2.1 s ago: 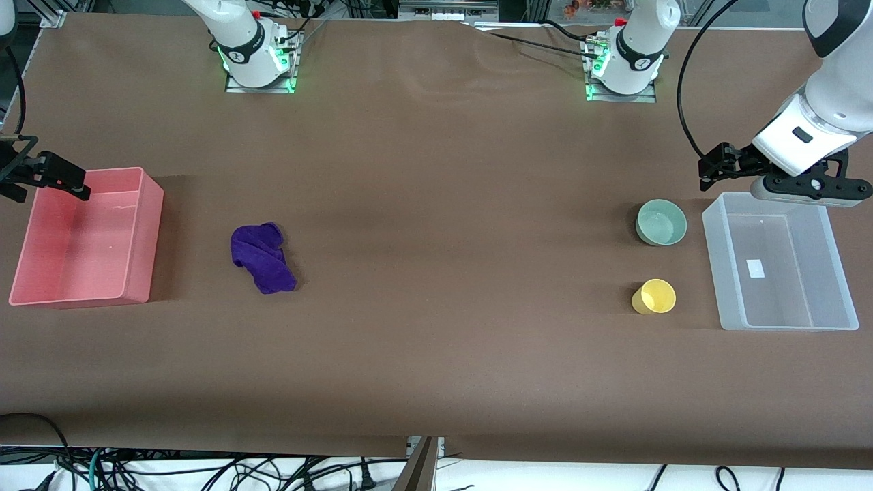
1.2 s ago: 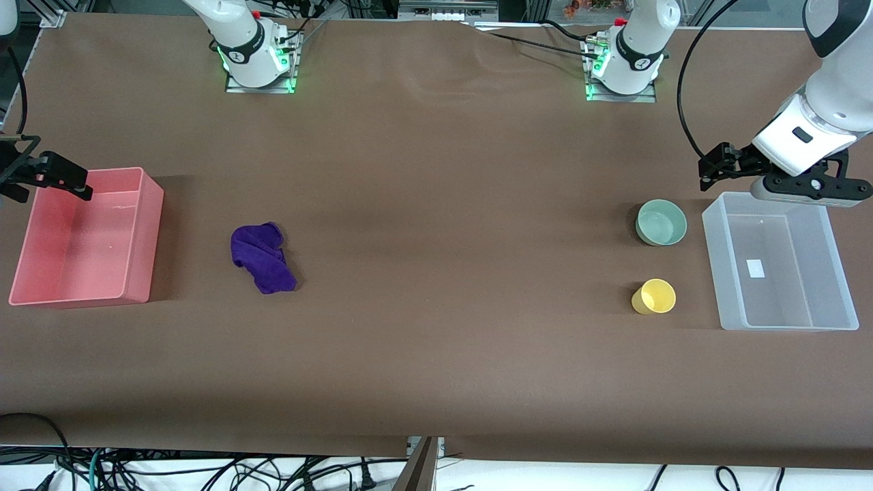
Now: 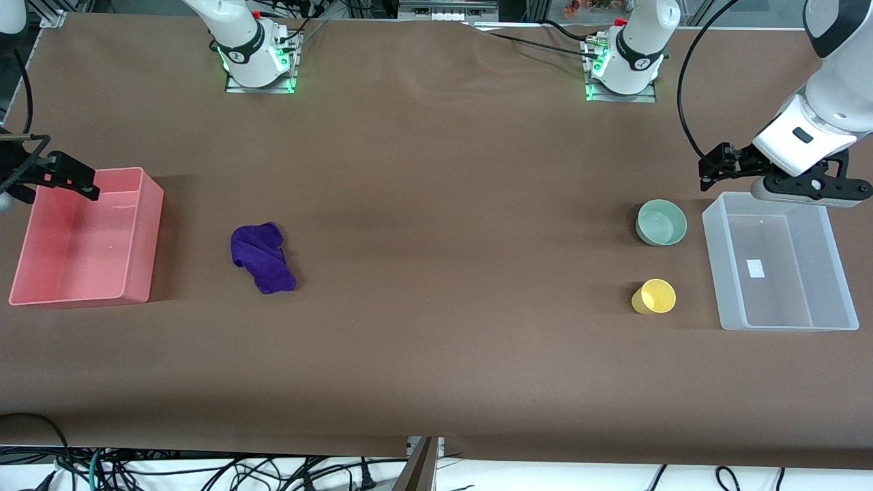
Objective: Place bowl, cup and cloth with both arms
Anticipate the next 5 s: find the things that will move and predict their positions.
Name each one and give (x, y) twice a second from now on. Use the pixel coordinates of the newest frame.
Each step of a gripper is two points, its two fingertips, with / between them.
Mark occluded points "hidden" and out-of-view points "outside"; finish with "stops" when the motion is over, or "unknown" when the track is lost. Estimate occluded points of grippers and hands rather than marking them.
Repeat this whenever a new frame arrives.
purple cloth: (263, 256) (263, 256) (263, 256) (263, 256) (263, 256) (263, 256) (264, 257) (266, 258) (267, 259) (244, 255) (192, 244)
green bowl: (662, 222) (662, 222) (662, 222) (662, 222) (662, 222) (662, 222) (660, 221) (656, 216) (672, 212) (728, 217) (780, 237)
robot's left gripper: (704, 186)/(758, 191) (704, 186)/(758, 191) (701, 193)/(754, 197) (693, 213)/(738, 221) (684, 232)/(722, 253) (666, 225)/(695, 250) (654, 222)/(678, 245) (658, 235)/(663, 240) (685, 230)/(686, 231) (765, 230)/(766, 231) (795, 258)/(796, 260)
robot's right gripper: (35, 198)/(94, 195) (32, 198)/(92, 195) (33, 198)/(93, 195) (64, 200)/(123, 194) (122, 218)/(173, 210) (176, 236)/(220, 227) (215, 257)/(254, 248) (241, 270)/(276, 260) (257, 267)/(272, 262) (250, 264)/(252, 263) (171, 238)/(173, 237)

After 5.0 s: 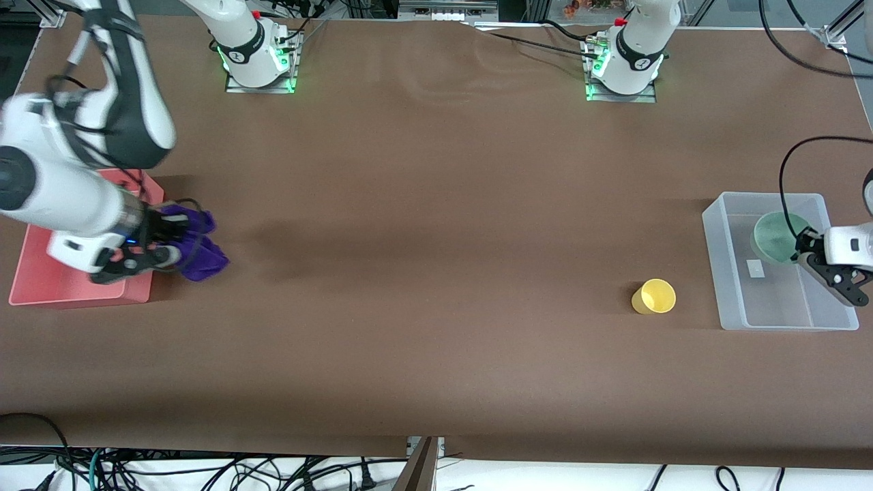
purple cloth: (192, 244) (93, 221) (78, 209) (93, 211) (106, 225) stops
green bowl: (780, 237) (761, 259) (757, 263) (758, 265) (758, 265) hidden hidden hidden hidden (758, 265) (759, 265)
yellow cup: (653, 296) (653, 296) (653, 296) (653, 296) (653, 296) (653, 296) (653, 296) (657, 293) (704, 273) (764, 255) (772, 252)
robot's left gripper: (795, 258)/(796, 260) (777, 278)/(778, 279) (777, 272)/(797, 291) (771, 261)/(807, 293) (680, 278)/(719, 298) (658, 297)/(694, 311) (656, 299)/(680, 307) (664, 302)/(665, 302) (699, 278)/(700, 278) (797, 257)/(798, 258) (780, 262)/(782, 263)
robot's right gripper: (171, 238)/(173, 237) (74, 217)/(76, 216) (57, 206)/(60, 205) (74, 207)/(76, 206) (69, 219)/(92, 212) (18, 224)/(63, 211) (45, 210)/(95, 200) (71, 181)/(124, 176) (48, 180)/(106, 175) (45, 176)/(103, 172) (47, 173)/(105, 171)

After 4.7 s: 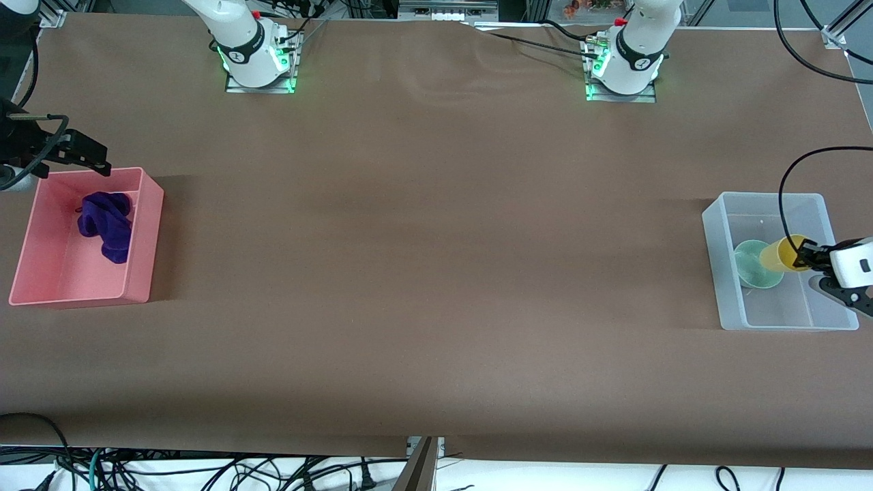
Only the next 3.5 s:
yellow cup: (783, 254) (764, 250) stops
robot's left gripper: (797, 262)/(798, 263) (774, 258)/(775, 258) (769, 254)/(787, 265) (781, 244)/(820, 269) (739, 210)/(783, 236) (717, 200)/(767, 219) (701, 190)/(752, 193) (693, 177)/(743, 178)

